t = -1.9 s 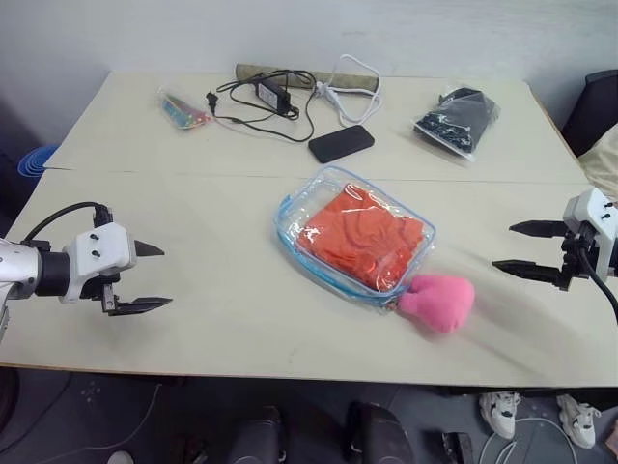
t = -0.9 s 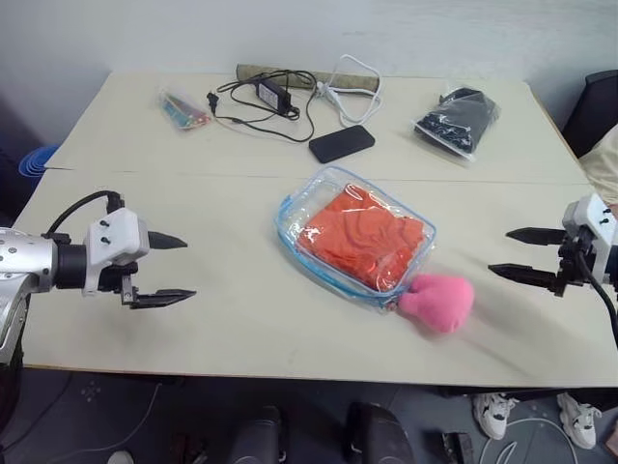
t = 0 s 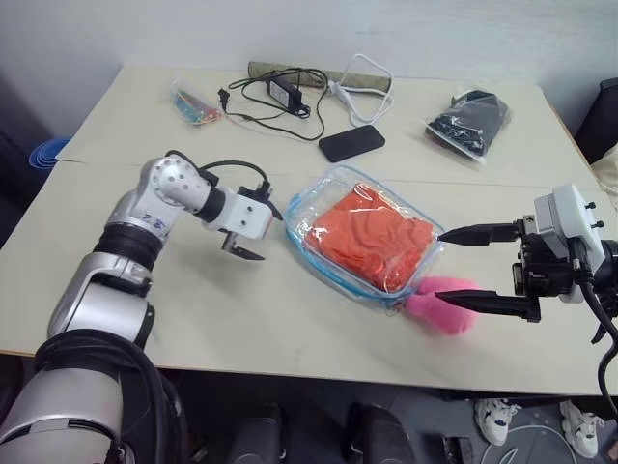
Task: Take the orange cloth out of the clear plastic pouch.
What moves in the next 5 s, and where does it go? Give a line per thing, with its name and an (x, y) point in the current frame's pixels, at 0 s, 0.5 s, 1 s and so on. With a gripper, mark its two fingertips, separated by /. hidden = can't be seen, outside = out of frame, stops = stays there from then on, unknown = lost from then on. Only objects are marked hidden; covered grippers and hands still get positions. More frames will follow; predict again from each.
clear plastic pouch with blue trim: (363, 236) (358, 231) (352, 226) (347, 221) (342, 221) (338, 220) (334, 219) (331, 219) (331, 219) (327, 219) (334, 218)
orange cloth: (370, 238) (365, 232) (359, 226) (353, 220) (351, 219) (348, 218) (346, 218) stops
pink plush keychain: (443, 304) (445, 304) (447, 304) (447, 304) (447, 304) (446, 304) (446, 304) (440, 305) (383, 309) (345, 304) (347, 303)
left gripper: (283, 219)/(266, 259) (288, 230)/(278, 258) (294, 242)/(290, 256) (298, 249)/(300, 254) (275, 257)/(278, 279) (251, 265)/(255, 305) (226, 274)/(224, 332) (233, 265)/(227, 324) (237, 255)/(234, 313) (251, 255)/(249, 310) (306, 248)/(305, 300)
right gripper: (437, 238)/(435, 294) (436, 240)/(431, 295) (434, 243)/(428, 297) (432, 245)/(426, 297) (447, 249)/(440, 297) (462, 254)/(453, 297) (477, 269)/(472, 308) (466, 299)/(462, 322) (409, 308)/(405, 322) (369, 301)/(362, 323) (390, 286)/(391, 331)

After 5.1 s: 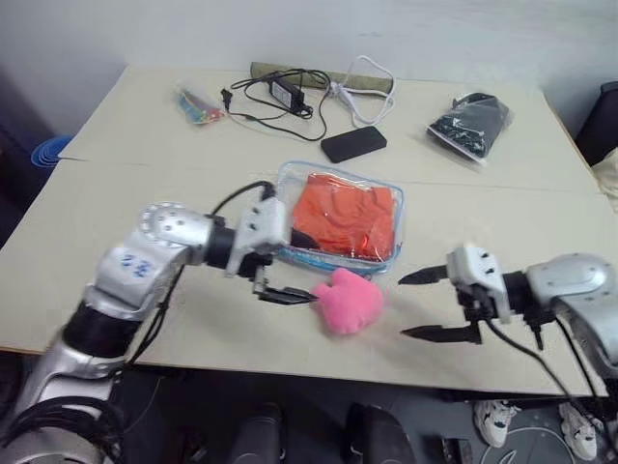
clear plastic pouch with blue trim: (336, 218) (330, 217) (325, 217) (329, 217) (335, 217) (334, 221) (333, 229) (334, 235) (341, 235) (348, 236) (348, 237)
orange cloth: (343, 218) (339, 216) (335, 216) (339, 216) (344, 216) (344, 219) (344, 228) (346, 232) (351, 232) (357, 232) (357, 233)
pink plush keychain: (349, 303) (344, 301) (341, 299) (335, 296) (292, 285) (244, 277) (229, 276) (216, 270) (242, 279) (245, 276) (249, 276)
left gripper: (320, 246)/(319, 298) (331, 274)/(327, 309) (334, 291)/(331, 311) (327, 292)/(326, 306) (288, 286)/(287, 296) (241, 281)/(243, 287) (229, 272)/(234, 284) (189, 252)/(215, 279) (257, 235)/(260, 287) (305, 238)/(295, 280) (307, 256)/(304, 272)
right gripper: (397, 282)/(400, 333) (378, 259)/(380, 291) (370, 244)/(372, 268) (379, 234)/(383, 268) (388, 244)/(391, 262) (396, 251)/(398, 256) (401, 257)/(404, 274) (433, 253)/(431, 300) (415, 286)/(415, 334) (415, 290)/(410, 336) (417, 276)/(408, 321)

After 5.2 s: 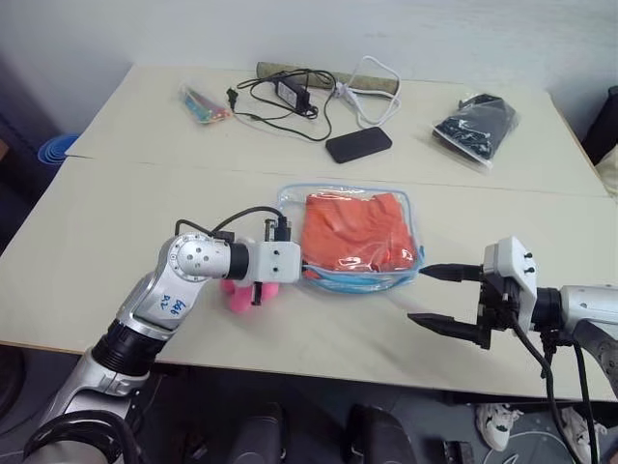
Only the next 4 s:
clear plastic pouch with blue trim: (348, 238) (355, 232) (354, 232) (354, 231) (355, 230) (357, 229) (358, 242) (360, 256) (357, 257)
orange cloth: (356, 234) (364, 229) (362, 230) (359, 230) (358, 231) (362, 234) (415, 236) (468, 239) (489, 246)
pink plush keychain: (250, 276) (270, 276) (274, 277) (278, 277) (279, 276) (273, 283) (267, 293) (260, 303) (257, 305)
left gripper: (308, 264)/(308, 269) (321, 240)/(323, 246) (326, 241)/(328, 247) (332, 236)/(336, 242) (333, 225)/(338, 230) (335, 218)/(340, 223) (325, 241)/(329, 246) (315, 263)/(318, 268) (307, 266)/(310, 272)
right gripper: (418, 271)/(407, 315) (395, 272)/(387, 297) (374, 258)/(360, 278) (370, 250)/(354, 267) (359, 246)/(351, 255) (351, 246)/(350, 248) (409, 249)/(407, 253) (467, 252)/(464, 257) (483, 257)/(481, 261)

